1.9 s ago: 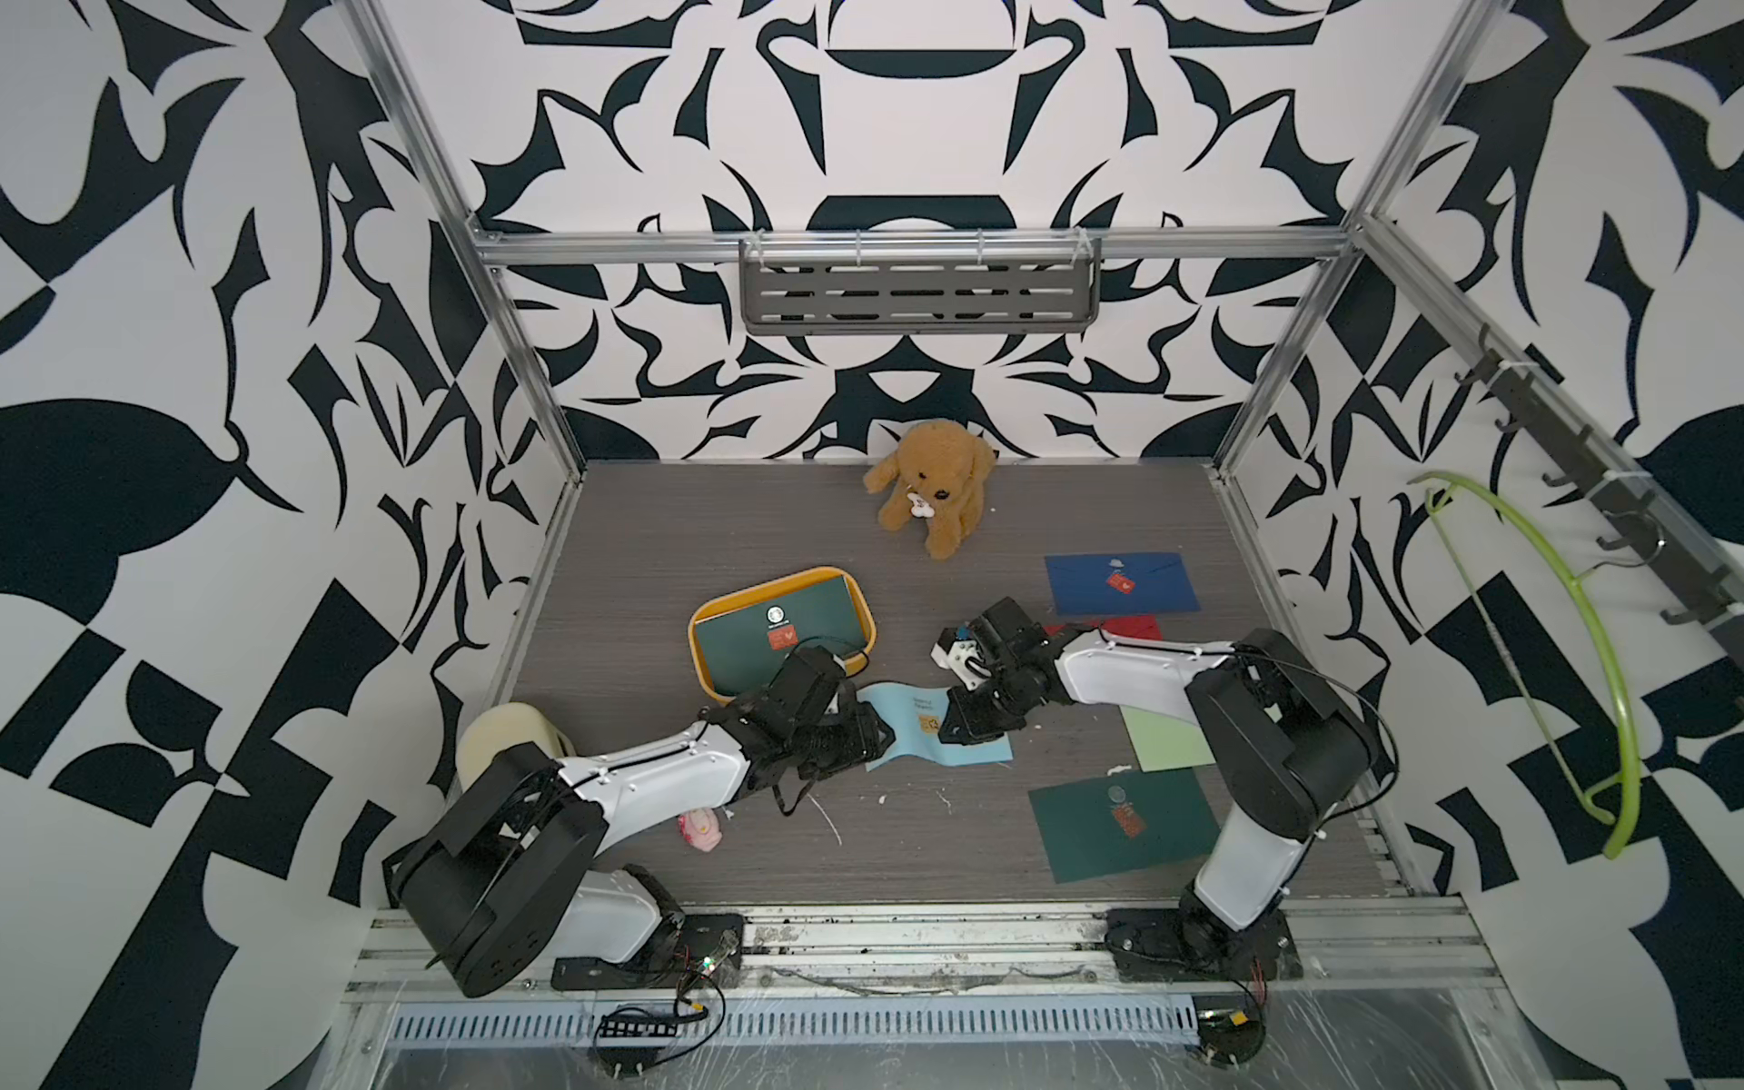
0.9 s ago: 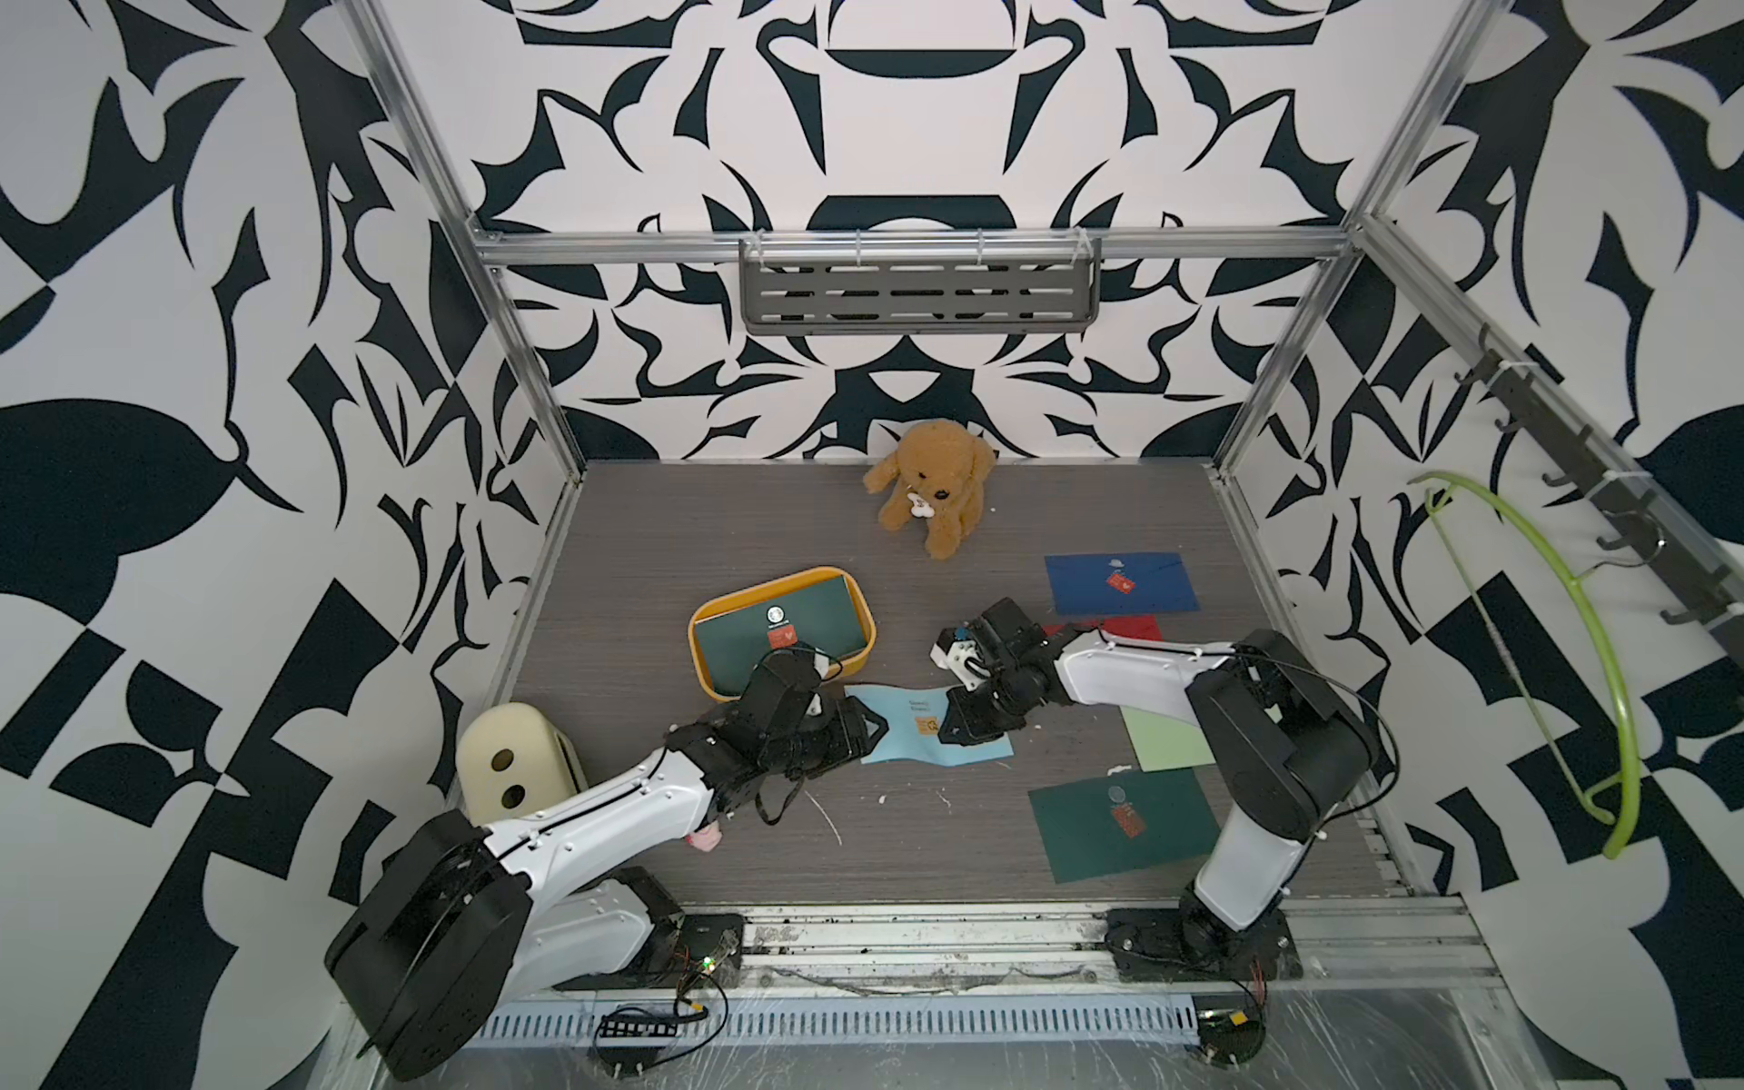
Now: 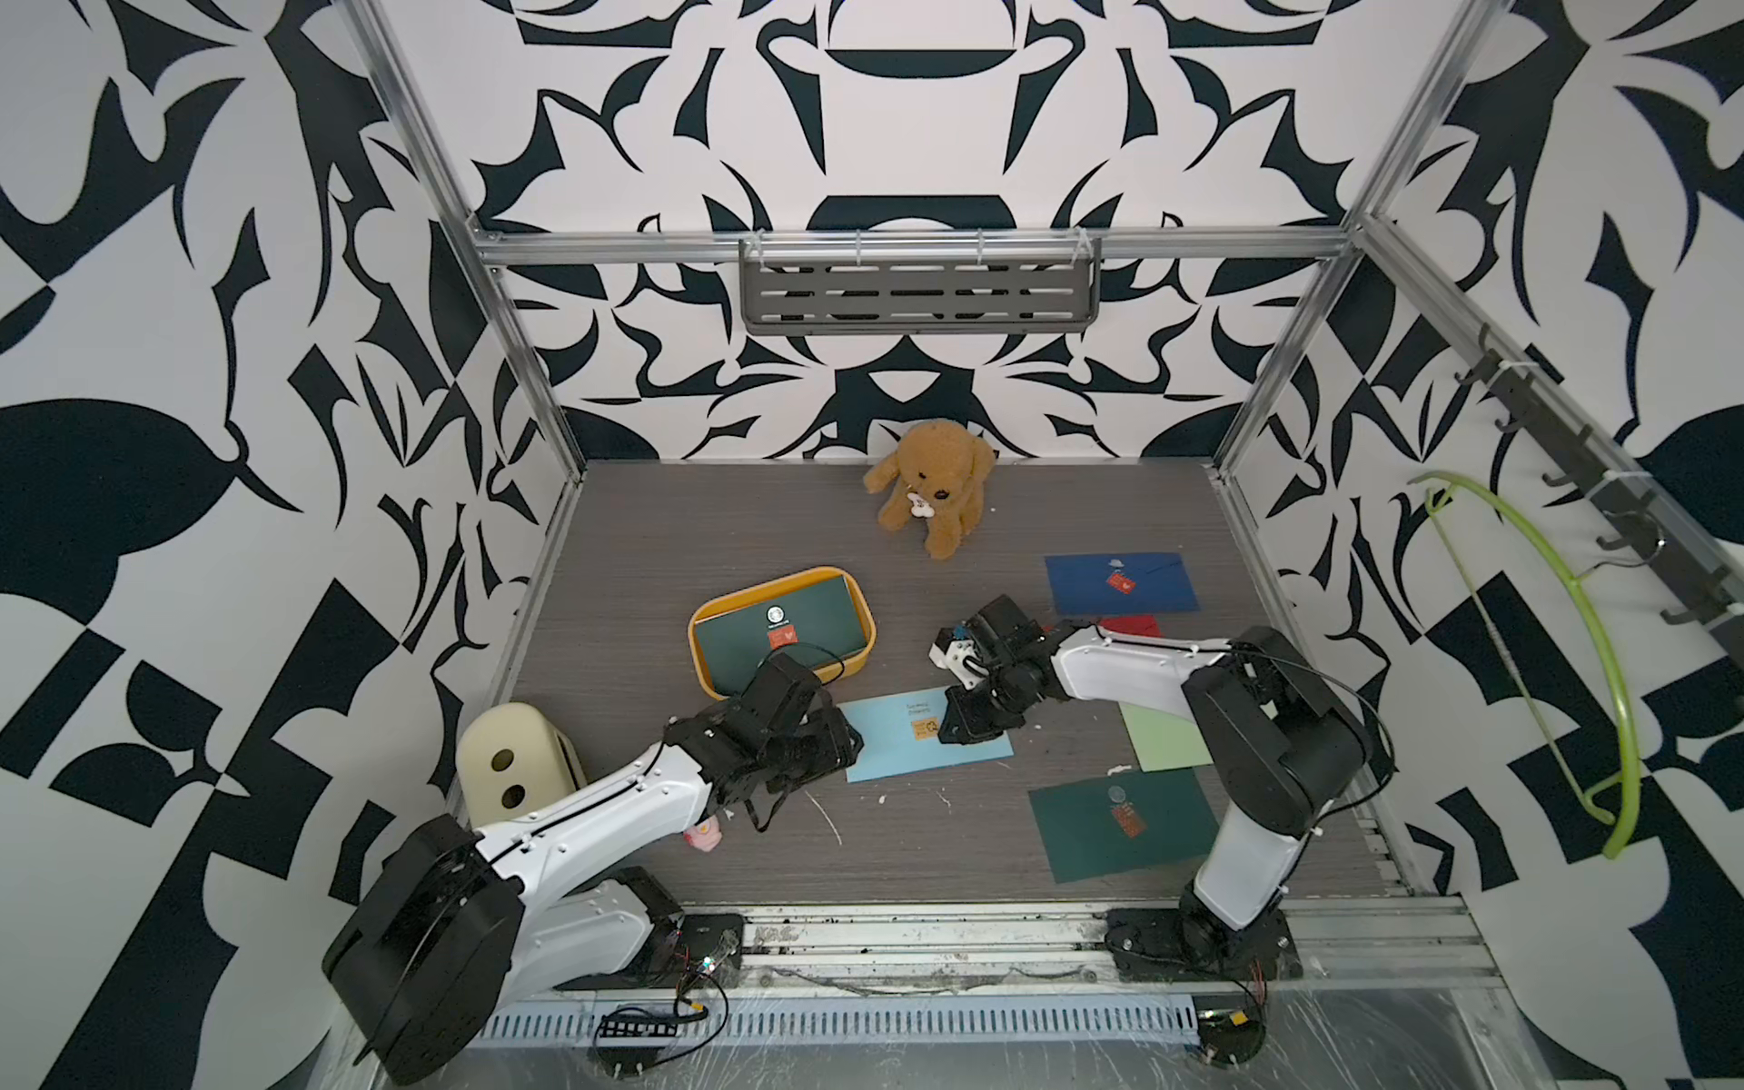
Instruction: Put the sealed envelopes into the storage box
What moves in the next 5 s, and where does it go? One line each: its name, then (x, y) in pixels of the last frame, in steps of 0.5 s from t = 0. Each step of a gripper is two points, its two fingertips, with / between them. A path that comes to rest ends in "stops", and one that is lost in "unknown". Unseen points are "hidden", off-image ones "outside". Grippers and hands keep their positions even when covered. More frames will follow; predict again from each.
robot's right gripper: (945, 747)/(947, 747) (945, 747)/(946, 747) (945, 748)/(946, 748) (942, 748)/(944, 748) (952, 763)/(982, 757) (971, 735)/(1016, 727) (959, 732)/(1005, 726) (953, 731)/(1002, 726) (943, 727)/(998, 725) (944, 728)/(998, 724) (937, 723)/(973, 719)

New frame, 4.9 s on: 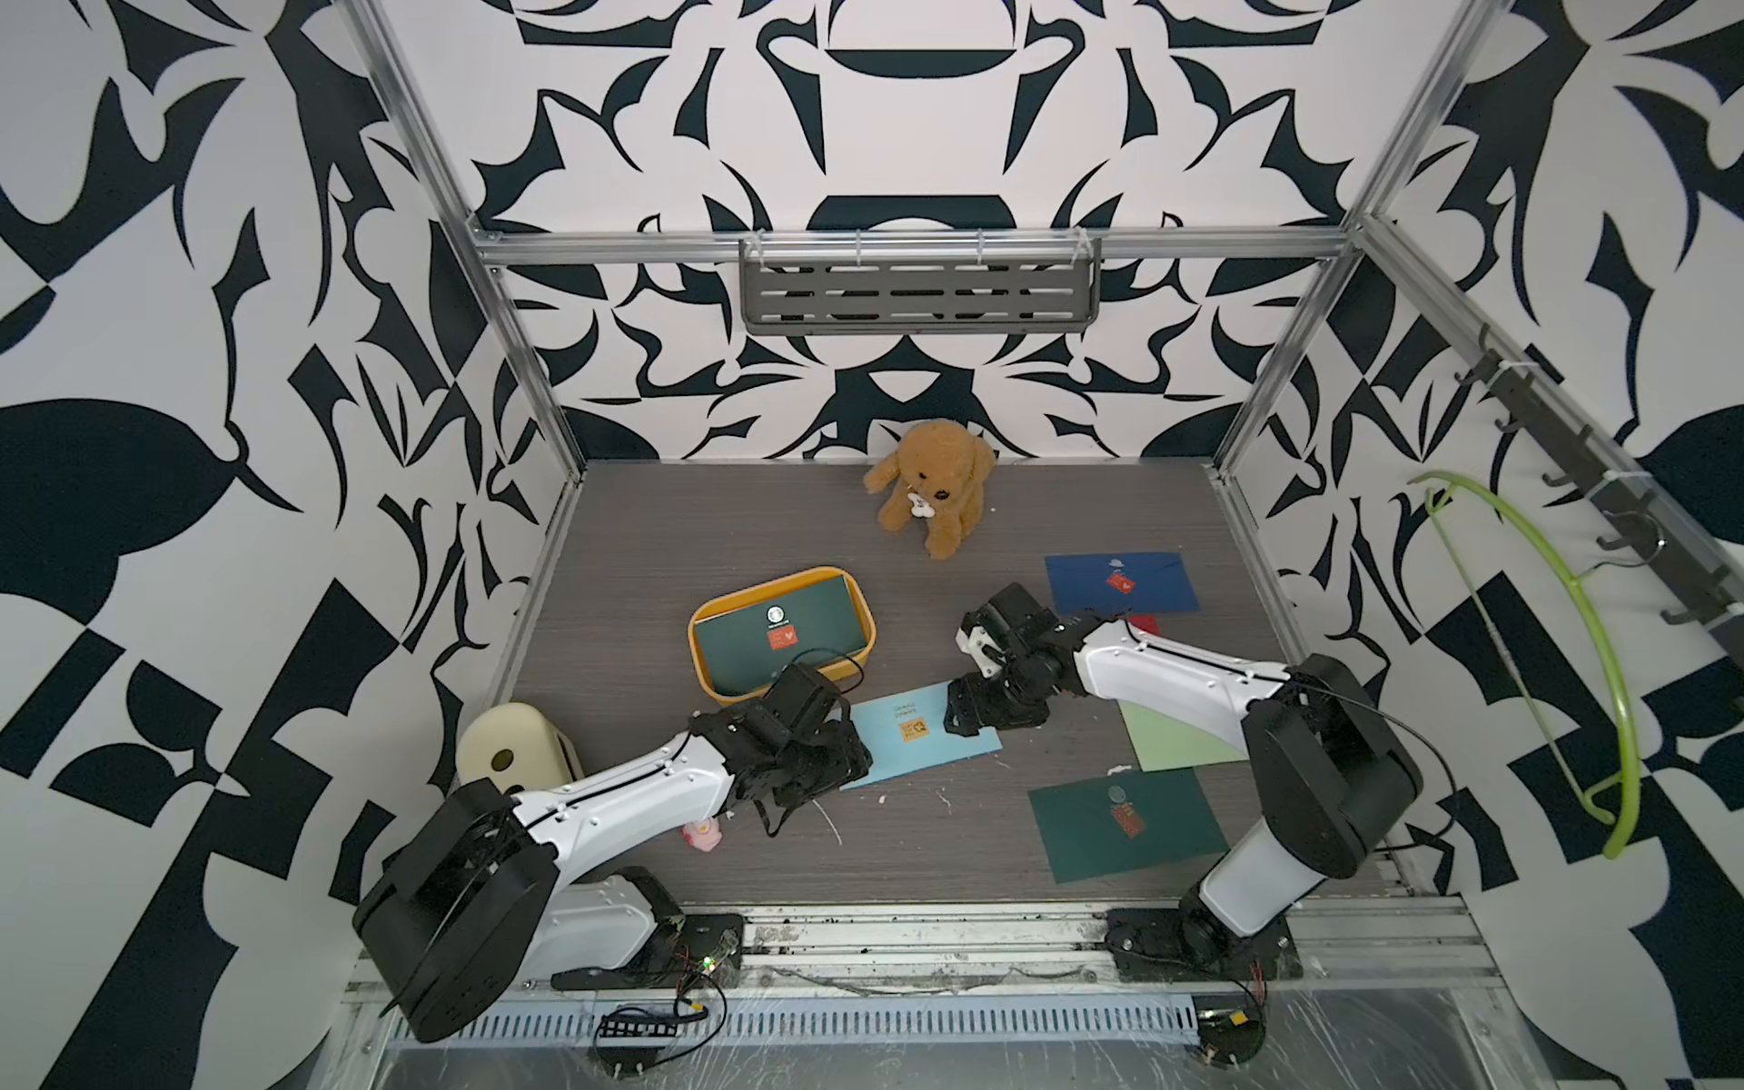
robot's left gripper: (826, 779)/(869, 759) (837, 775)/(879, 755) (843, 770)/(883, 750) (824, 781)/(867, 762) (843, 765)/(885, 748) (843, 757)/(884, 739) (826, 770)/(870, 752) (865, 725)/(906, 715) (881, 737)/(921, 732) stops
robot's right gripper: (947, 729)/(988, 724) (927, 744)/(936, 743) (927, 753)/(933, 752) (927, 755)/(931, 755) (928, 763)/(930, 762) (920, 766)/(940, 764) (956, 725)/(1000, 721) (973, 726)/(1015, 728) (979, 717)/(1021, 719) (967, 693)/(1004, 693) (970, 687)/(992, 688)

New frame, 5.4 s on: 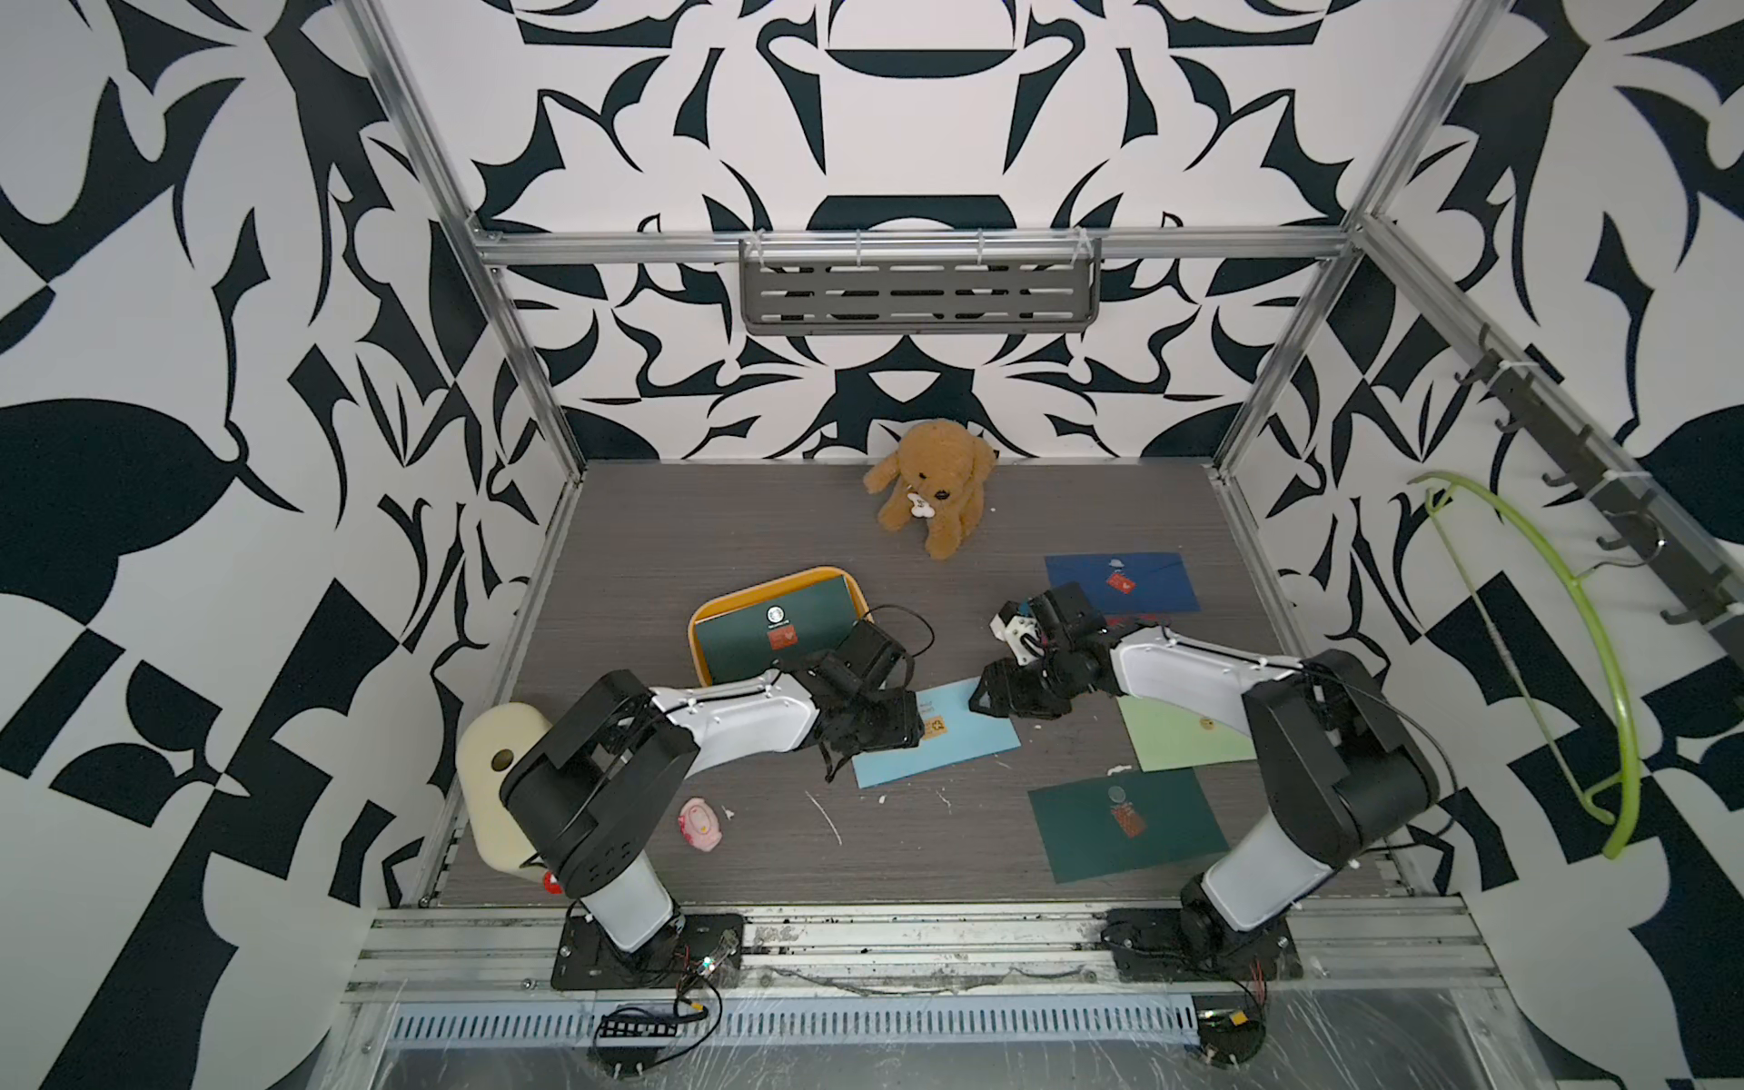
robot's left gripper: (883, 737)/(922, 732) (883, 738)/(922, 733) (884, 739)/(922, 733) (884, 739)/(922, 734) (896, 737)/(932, 732) (903, 737)/(939, 733) (910, 743)/(945, 739) (902, 721)/(939, 719) (915, 653)/(950, 657) (929, 670)/(959, 676) (945, 682)/(965, 686)
robot's right gripper: (972, 706)/(1002, 709) (1000, 743)/(1038, 749) (985, 727)/(1015, 736) (977, 718)/(1009, 730) (963, 712)/(1013, 724) (944, 729)/(1003, 724) (952, 733)/(1000, 725) stops

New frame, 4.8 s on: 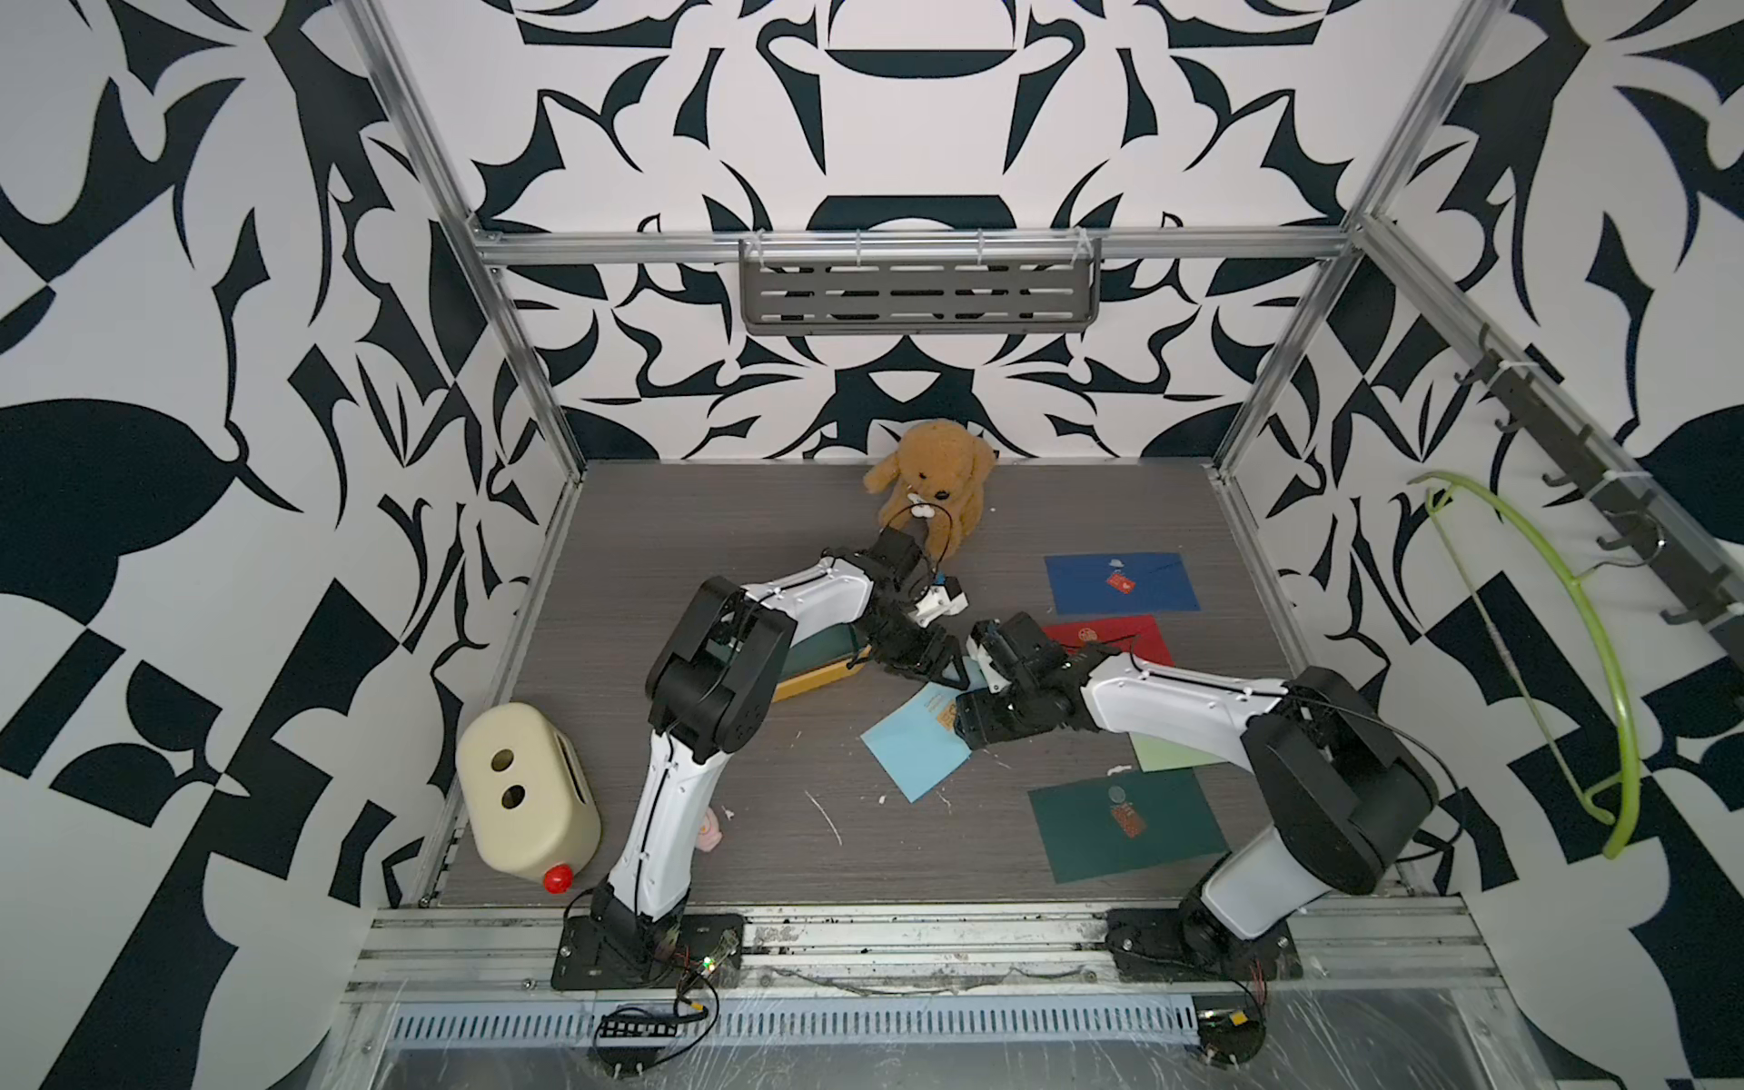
light blue envelope: (943, 719) (948, 719) (954, 700) (829, 616) (743, 595) (741, 602) (819, 667) (853, 700) (859, 717) (861, 719) (850, 646)
yellow storage box: (782, 635) (782, 635) (782, 635) (782, 635) (782, 635) (788, 646) (846, 710) (864, 728) (864, 727) (864, 722) (850, 649)
dark green envelope: (779, 635) (779, 635) (779, 635) (779, 635) (779, 635) (788, 643) (846, 710) (864, 728) (864, 727) (864, 722) hidden
robot's left gripper: (938, 680)/(966, 685) (953, 680)/(954, 680) (953, 656)/(954, 656) (848, 585)/(850, 585) (722, 556)/(723, 556) (737, 566)/(739, 565) (834, 630)/(835, 631) (862, 658)/(862, 659) (864, 679)/(869, 682) (838, 608)/(865, 620) (781, 613)/(819, 613)
robot's right gripper: (960, 734)/(1003, 726) (959, 734)/(1004, 726) (1002, 718)/(1066, 709) (984, 632)/(1021, 631) (873, 630)/(893, 628) (872, 630)/(875, 630) (942, 689)/(946, 688) (950, 701)/(954, 700) (950, 702)/(954, 701) (954, 702)/(958, 702) (936, 661)/(940, 662)

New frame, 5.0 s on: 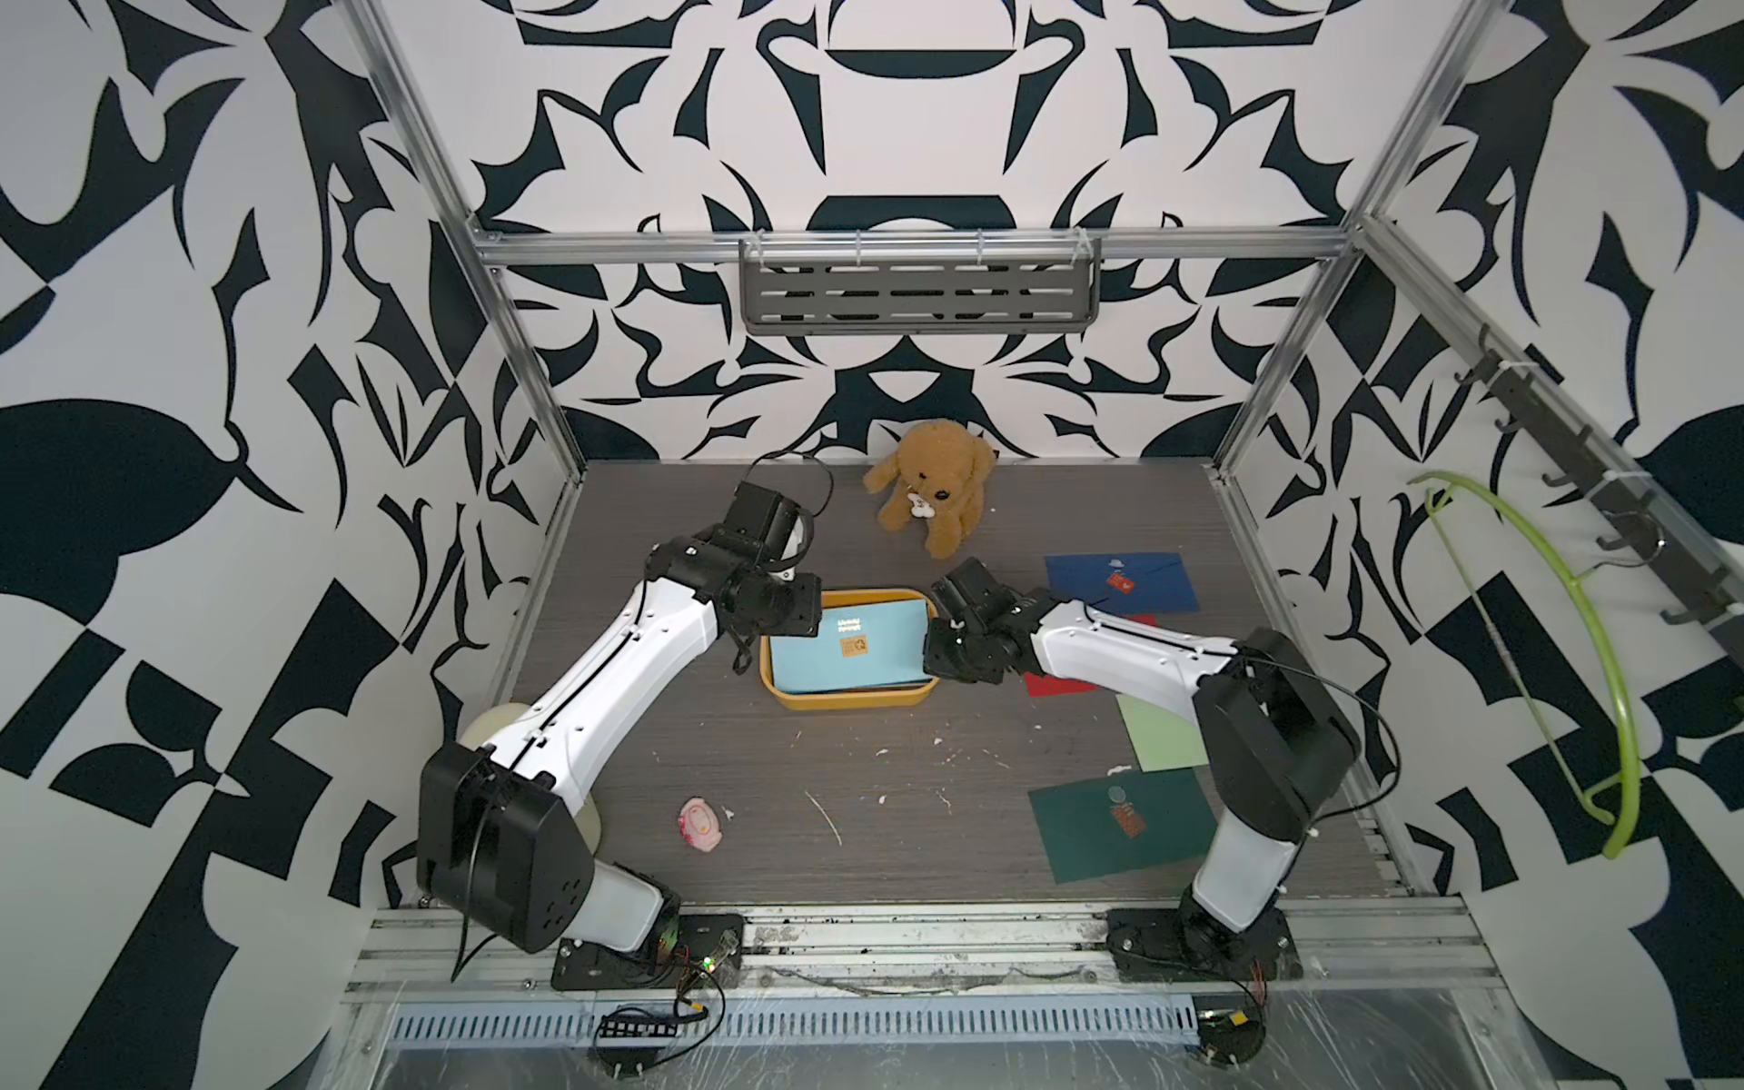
dark green envelope: (1125, 820) (1125, 820) (1125, 820) (1119, 819) (1079, 806) (1033, 788) (1033, 788) (1033, 788) (1006, 777) (973, 766) (975, 764)
robot's left gripper: (781, 613)/(819, 613) (797, 663)/(837, 662) (846, 751)/(888, 749) (850, 758)/(893, 754) (831, 742)/(875, 735) (835, 759)/(878, 751) (888, 784)/(932, 780) (914, 799)/(956, 793) (919, 791)/(958, 782) (892, 780)/(930, 768) (872, 783)/(911, 772)
robot's right gripper: (936, 661)/(940, 662) (914, 647)/(946, 652) (1039, 742)/(1082, 746) (1023, 800)/(1063, 806) (944, 774)/(981, 780) (896, 724)/(944, 734) (1044, 733)/(1112, 758) (1048, 768)/(1116, 789) (1017, 770)/(1082, 784) (974, 774)/(1038, 776) (963, 780)/(1010, 774)

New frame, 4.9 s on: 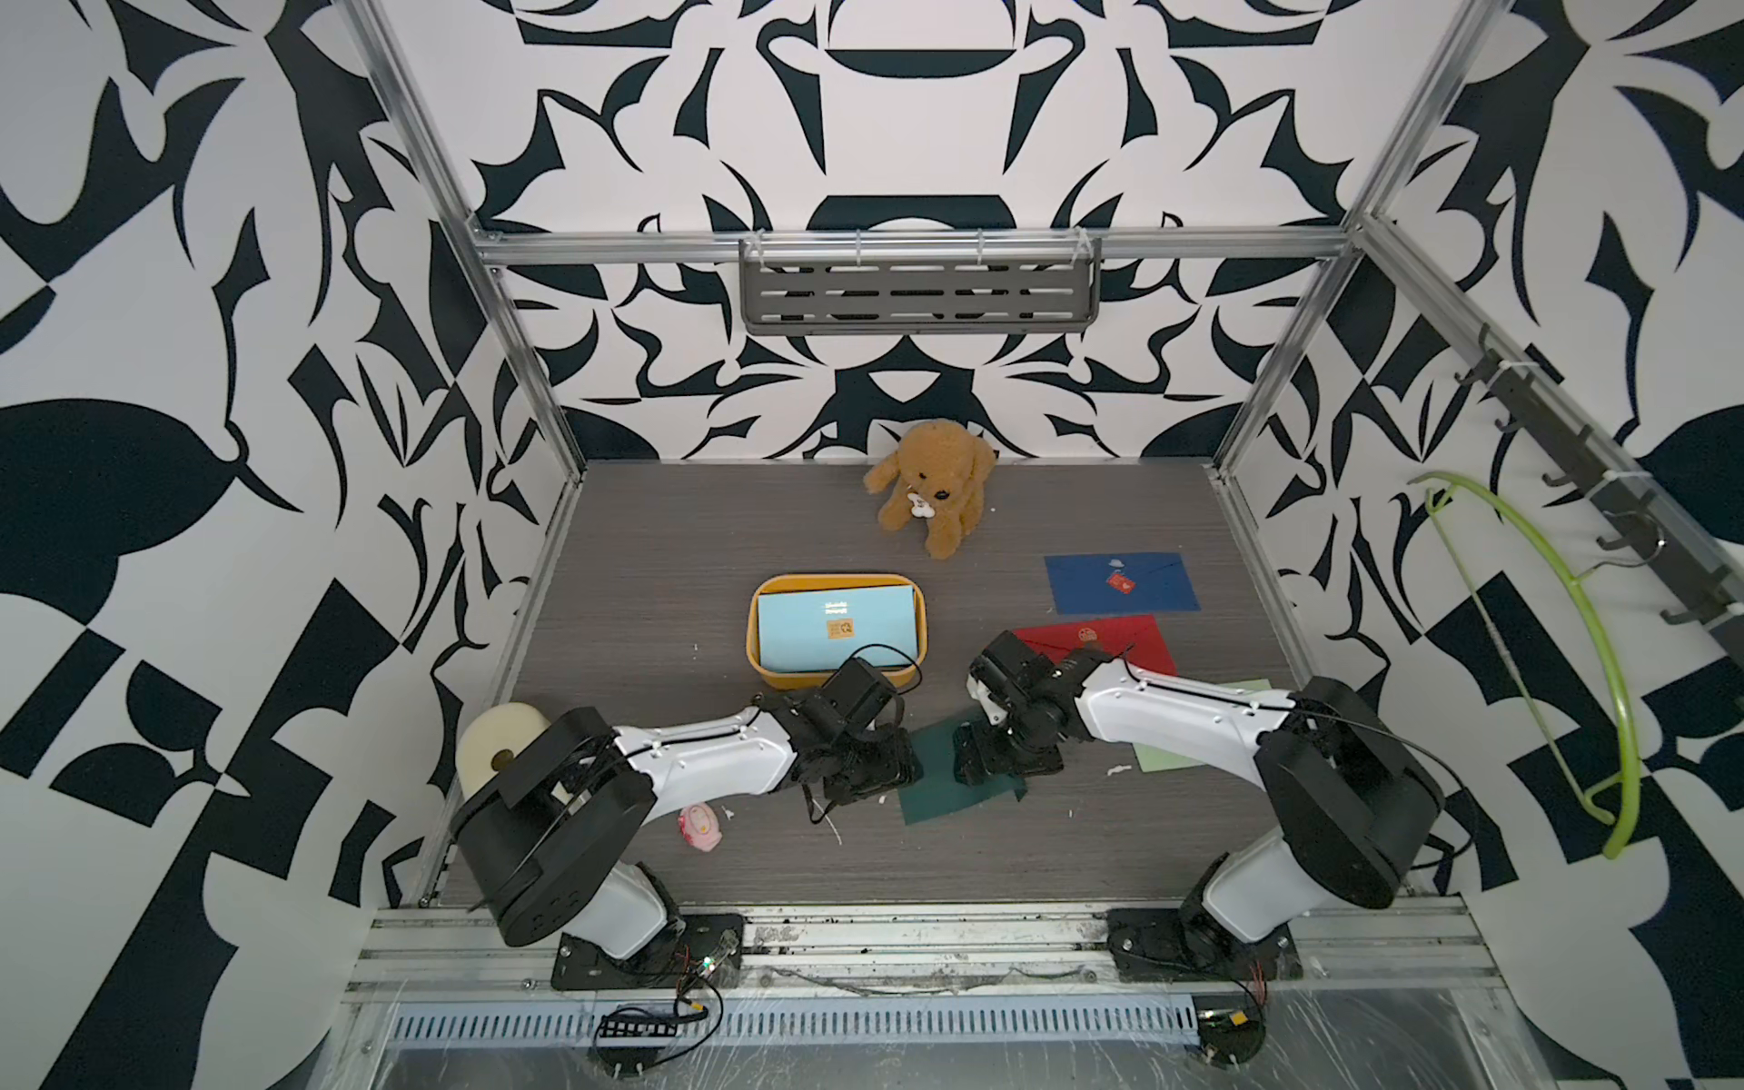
light blue envelope: (837, 627) (837, 627) (837, 627) (837, 627) (837, 627) (837, 627) (837, 627) (837, 627) (838, 638) (865, 690) (883, 738)
yellow storage box: (837, 629) (837, 629) (837, 629) (837, 629) (837, 629) (837, 629) (837, 629) (837, 629) (838, 640) (867, 691) (883, 738)
dark green envelope: (976, 763) (973, 766) (971, 769) (970, 772) (970, 777) (967, 779) (926, 730) (808, 645) (776, 614) (828, 668) (867, 700)
robot's left gripper: (882, 783)/(920, 772) (902, 723)/(937, 728) (935, 722)/(960, 741) (959, 717)/(978, 735) (959, 740)/(968, 749) (958, 744)/(960, 745) (911, 705)/(912, 705) (766, 608)/(768, 608) (750, 609)/(752, 609) (829, 657)/(831, 658) (859, 674)/(861, 675)
robot's right gripper: (959, 779)/(1010, 773) (966, 786)/(1010, 774) (967, 790)/(1009, 775) (964, 794)/(1006, 779) (967, 794)/(1009, 779) (974, 785)/(1033, 765) (987, 682)/(1046, 667) (947, 627)/(977, 628) (913, 629)/(919, 629) (947, 660)/(950, 659) (959, 692)/(962, 691)

